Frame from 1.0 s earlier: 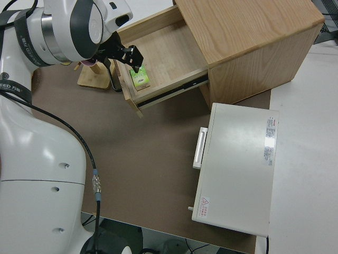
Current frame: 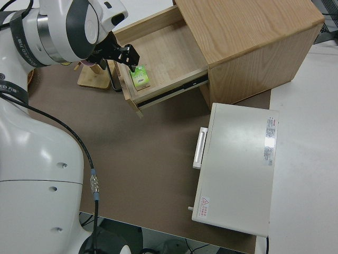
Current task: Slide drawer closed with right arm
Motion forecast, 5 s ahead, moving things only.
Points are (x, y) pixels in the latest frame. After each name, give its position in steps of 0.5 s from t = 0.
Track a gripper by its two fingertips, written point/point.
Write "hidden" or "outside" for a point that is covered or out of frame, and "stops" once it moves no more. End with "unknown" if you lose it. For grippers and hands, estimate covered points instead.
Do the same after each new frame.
wooden drawer with black handle: (157, 60) (157, 60) (157, 60) (157, 60) (157, 60) (157, 60) (157, 60) (157, 60) (161, 58) (177, 52) (192, 45)
small green box: (139, 77) (139, 77) (139, 77) (139, 77) (139, 77) (139, 77) (139, 77) (139, 77) (144, 76) (159, 69) (174, 63)
black robot gripper: (133, 71)/(104, 68) (123, 72)/(116, 71) (108, 74)/(103, 73) (92, 76)/(88, 75) (87, 81)/(84, 81) (92, 87)/(89, 89) (100, 87)/(98, 89) (109, 88)/(107, 89) (119, 86)/(117, 87) (133, 80)/(130, 81) (147, 74)/(143, 76)

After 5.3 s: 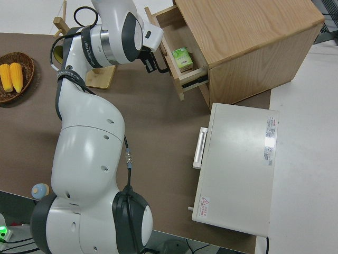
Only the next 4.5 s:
wooden drawer with black handle: (201, 42) (212, 37) (224, 33) (228, 31) stops
black robot gripper: (155, 70)/(150, 72) (168, 68)/(164, 70) (182, 66)/(177, 68) (185, 64)/(180, 67) (164, 66)/(160, 68) (129, 69)/(126, 70) (100, 72)/(97, 73) (111, 79)/(107, 79) (121, 86)/(117, 85) (130, 85)/(110, 82)

